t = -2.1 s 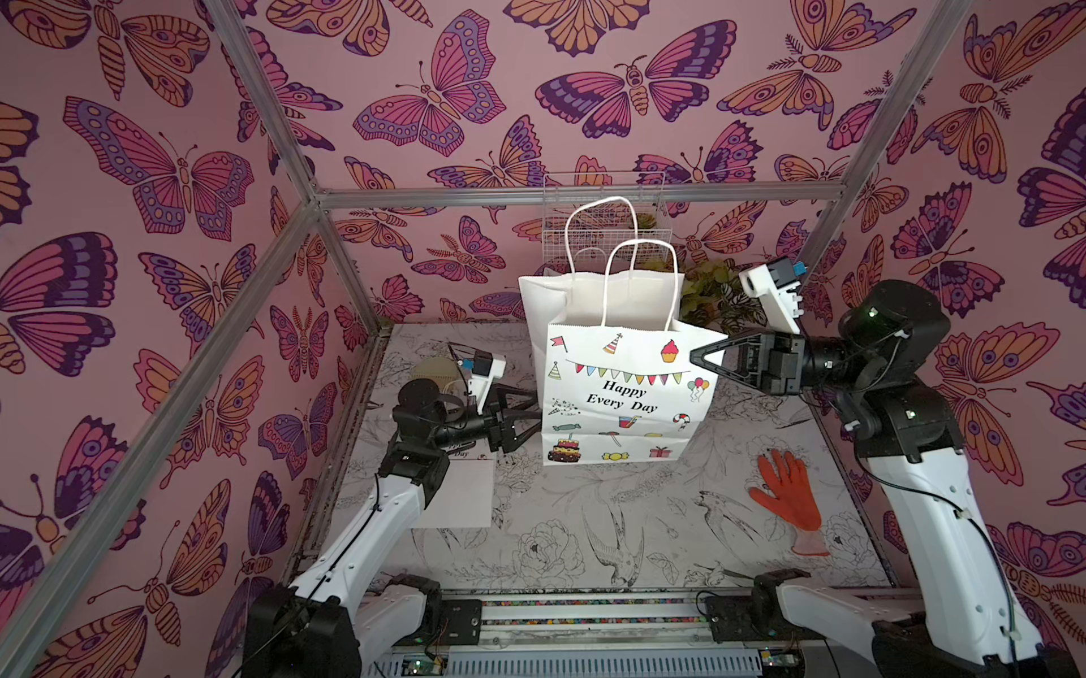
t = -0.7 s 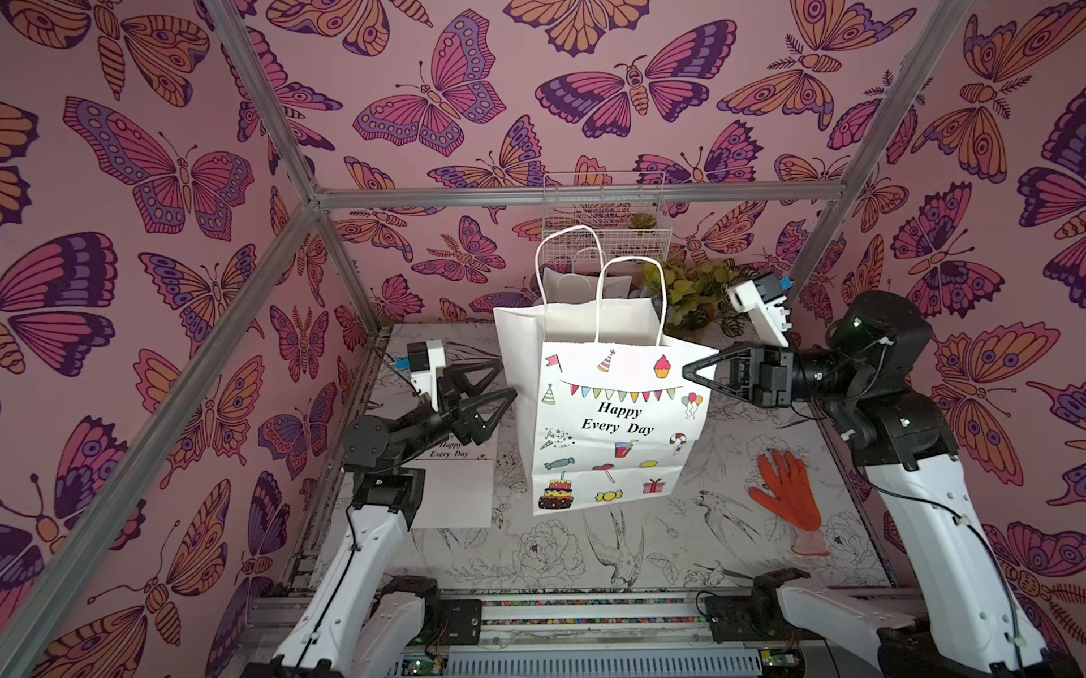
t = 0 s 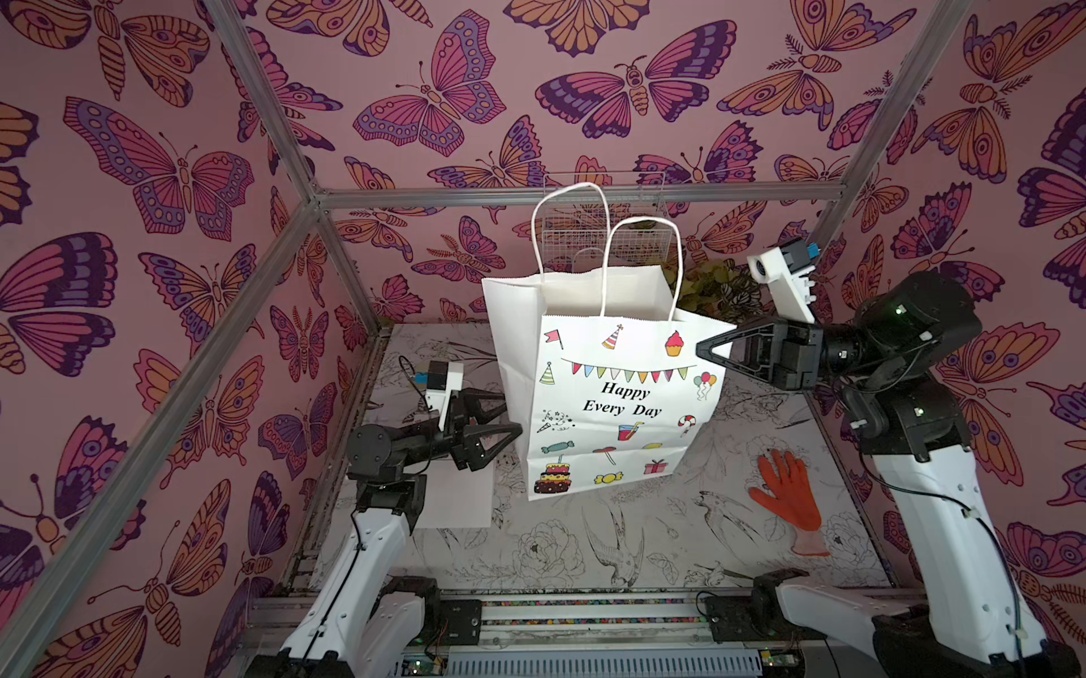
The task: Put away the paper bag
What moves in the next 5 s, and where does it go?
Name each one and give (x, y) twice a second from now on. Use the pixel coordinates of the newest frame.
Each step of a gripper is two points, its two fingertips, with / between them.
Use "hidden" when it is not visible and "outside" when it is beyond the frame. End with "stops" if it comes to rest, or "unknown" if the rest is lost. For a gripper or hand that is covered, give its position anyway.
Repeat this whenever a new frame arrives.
white Happy Every Day paper bag: (602, 376) (602, 385) (598, 402) (588, 418) (576, 426) (578, 422) (580, 418) (590, 441) (587, 458) (584, 453) (579, 441)
robot's left gripper: (516, 400)/(520, 428) (516, 405)/(516, 424) (515, 396)/(514, 425) (522, 380)/(520, 410) (527, 378)/(521, 420) (530, 384)/(526, 434) (508, 385)/(526, 434) (495, 391)/(519, 426) (486, 381)/(505, 414) (498, 395)/(501, 409) (508, 391)/(511, 426)
robot's right gripper: (699, 350)/(699, 349) (697, 350)/(696, 349) (695, 348)/(694, 348) (665, 367)/(665, 367) (632, 382)/(632, 382) (635, 379)/(635, 378) (640, 387)/(640, 386) (654, 414)/(654, 414) (659, 421)/(659, 421) (661, 413)/(661, 413) (645, 400)/(645, 399)

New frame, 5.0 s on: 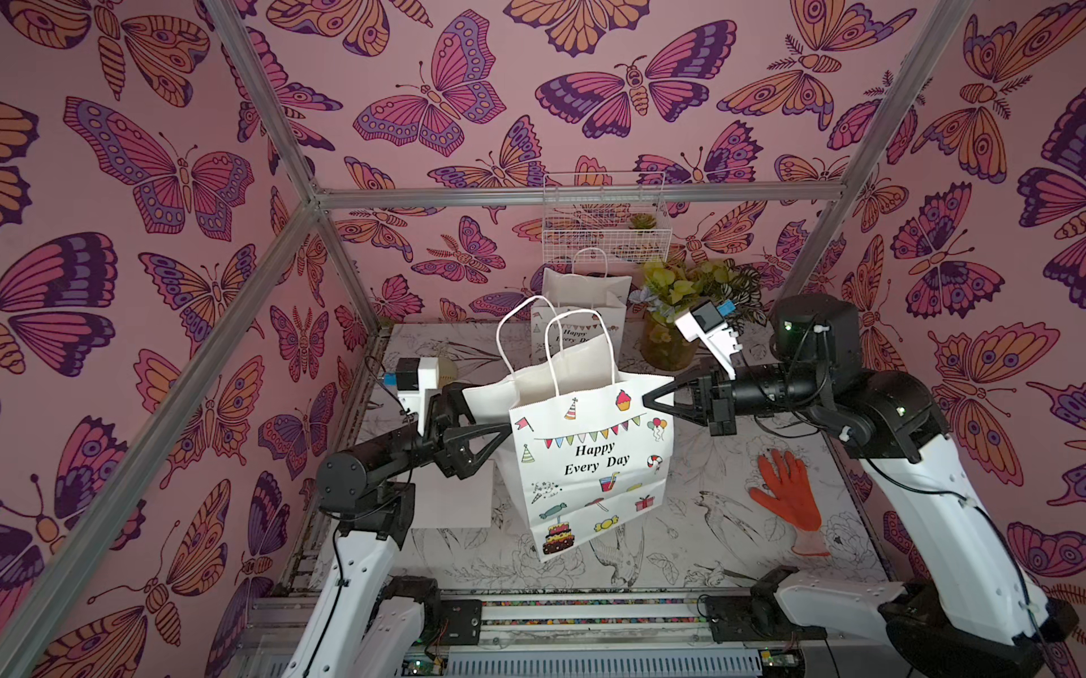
white Happy Every Day paper bag: (579, 441) (580, 441) (579, 439) (580, 440) (580, 447) (580, 455) (580, 431) (584, 399) (587, 402) (585, 419) (573, 447)
robot's left gripper: (508, 391)/(511, 426) (528, 400)/(525, 444) (528, 405)/(524, 455) (536, 406)/(533, 437) (533, 410)/(533, 432) (535, 415)/(535, 416) (538, 369)/(538, 370) (535, 332)/(534, 332) (540, 331)/(540, 332) (545, 338)/(545, 338) (541, 354)/(541, 355)
robot's right gripper: (645, 400)/(645, 399) (634, 392)/(634, 392) (633, 387)/(633, 387) (620, 393)/(620, 392) (627, 393)/(627, 392) (625, 395)/(628, 392) (680, 427)/(709, 402) (670, 458)/(703, 439) (638, 446)/(657, 420) (627, 445)/(640, 417) (657, 470)/(641, 426)

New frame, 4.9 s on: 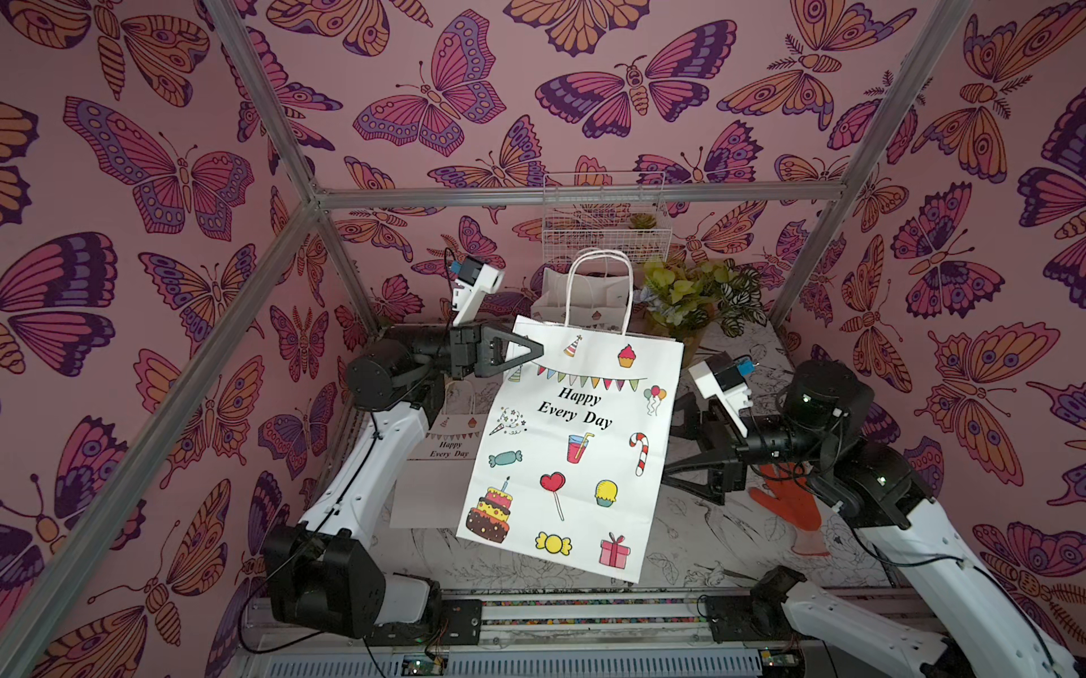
white Happy Every Day paper bag: (574, 444) (568, 467) (568, 461) (570, 441) (571, 427) (573, 419) (579, 410) (605, 399) (624, 383) stops
robot's left gripper: (543, 351)/(542, 352) (537, 381)/(537, 382) (529, 376)/(529, 377) (530, 362)/(530, 363) (530, 354)/(530, 354) (530, 351)/(530, 352) (530, 344)/(526, 359) (510, 339)/(519, 370) (510, 370)/(523, 396) (525, 394)/(528, 426) (548, 399)/(549, 426)
robot's right gripper: (656, 472)/(642, 427) (664, 437)/(638, 401) (670, 437)/(641, 399) (629, 396)/(617, 380) (623, 372)/(619, 363) (608, 364)/(606, 360) (607, 362)/(607, 362) (640, 349)/(640, 349) (655, 322)/(654, 321) (668, 314)/(667, 314) (664, 321)/(664, 320)

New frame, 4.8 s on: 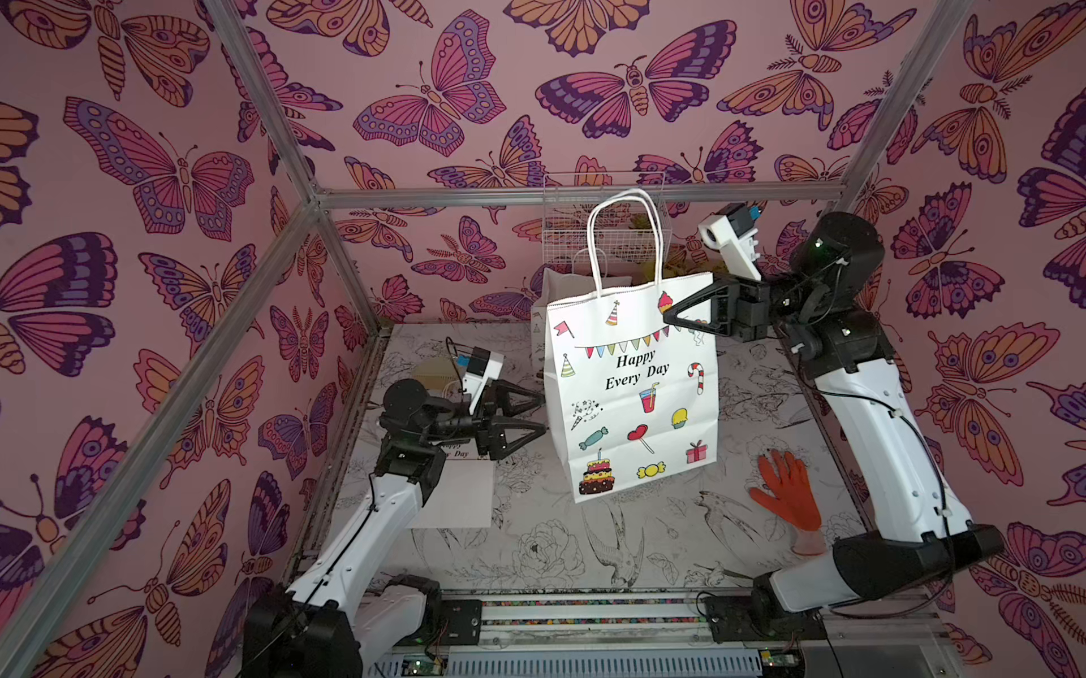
white Happy Every Day paper bag: (631, 383) (633, 388) (635, 384) (636, 380) (633, 381) (630, 382) (624, 384) (617, 395) (616, 420) (608, 437) (601, 436)
robot's left gripper: (544, 400)/(544, 428) (556, 399)/(556, 427) (558, 406)/(559, 434) (556, 411)/(556, 447) (564, 412)/(563, 447) (566, 405)/(567, 439) (564, 410)/(566, 437) (537, 378)/(545, 397) (520, 348)/(524, 376) (534, 360)/(535, 387) (560, 378)/(560, 401)
robot's right gripper: (666, 318)/(665, 318) (665, 322)/(664, 321) (666, 311)/(666, 311) (670, 303)/(669, 303) (664, 303)/(663, 303) (653, 313)/(652, 313) (664, 319)/(663, 319) (646, 328)/(646, 328) (641, 356)/(641, 356) (624, 380)/(623, 380) (622, 374)/(622, 374)

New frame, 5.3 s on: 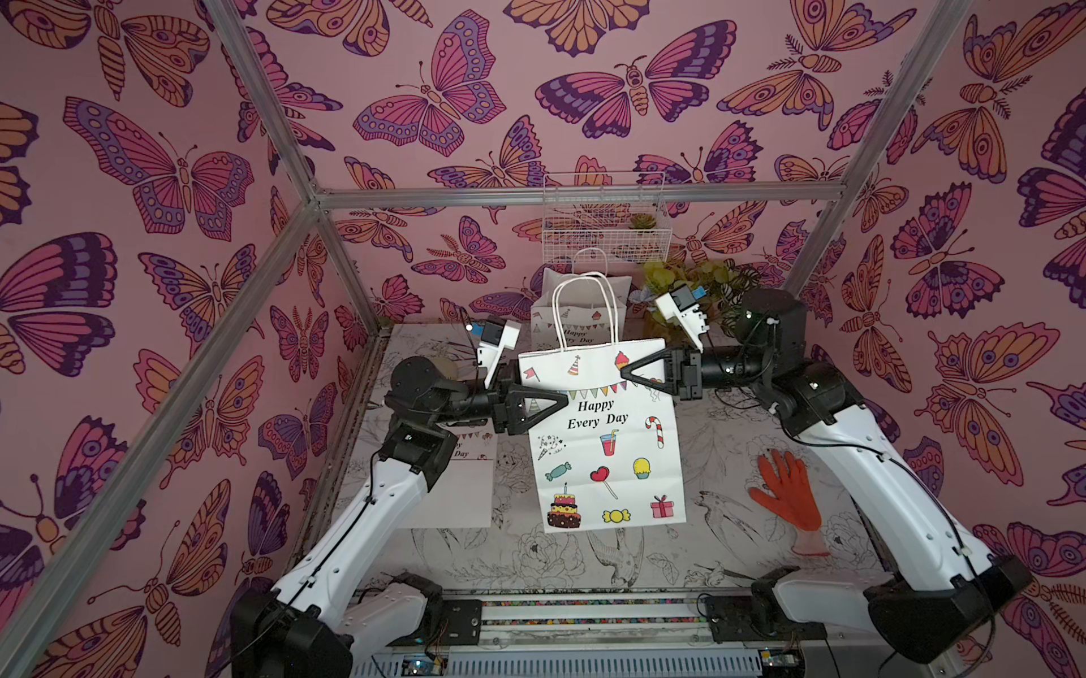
white Happy Every Day paper bag: (599, 432) (599, 433) (599, 436) (599, 442) (599, 451) stops
robot's left gripper: (567, 380)/(568, 401) (573, 385)/(573, 395) (574, 389)/(574, 391) (573, 394)/(573, 395) (571, 395)/(571, 395) (571, 397)/(569, 404) (565, 424)/(563, 433) stops
robot's right gripper: (622, 373)/(622, 373) (621, 376)/(621, 375) (625, 377)/(625, 377) (625, 404)/(629, 391) (626, 414)/(626, 410) stops

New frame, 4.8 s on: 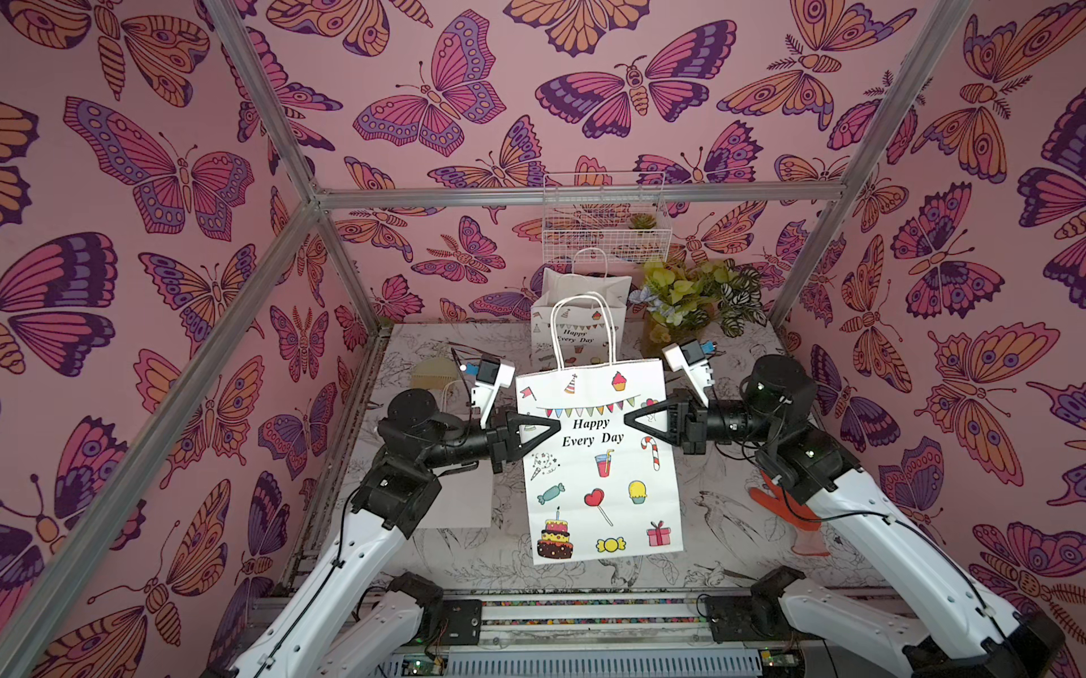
white Happy Every Day paper bag: (599, 458) (596, 458) (599, 454) (613, 444) (623, 445) (624, 448) (623, 459) (625, 469) (623, 463) (624, 457) (626, 455)
robot's left gripper: (559, 425)/(559, 425) (559, 427)/(560, 427) (558, 428)/(562, 439) (567, 438)/(570, 452) (572, 440)/(575, 449) (574, 446)/(574, 447) (570, 449)/(570, 450) (566, 450)/(566, 451) (565, 438)/(569, 457) (568, 440)/(573, 464) (576, 450)/(576, 454)
robot's right gripper: (627, 419)/(627, 419) (636, 391)/(636, 384) (641, 378)/(641, 377) (647, 369)/(647, 369) (656, 368)/(655, 368) (653, 401)/(649, 393) (649, 431)/(643, 418) (651, 436)/(651, 435) (651, 431)/(650, 431) (654, 426)/(654, 426) (655, 423)/(654, 423)

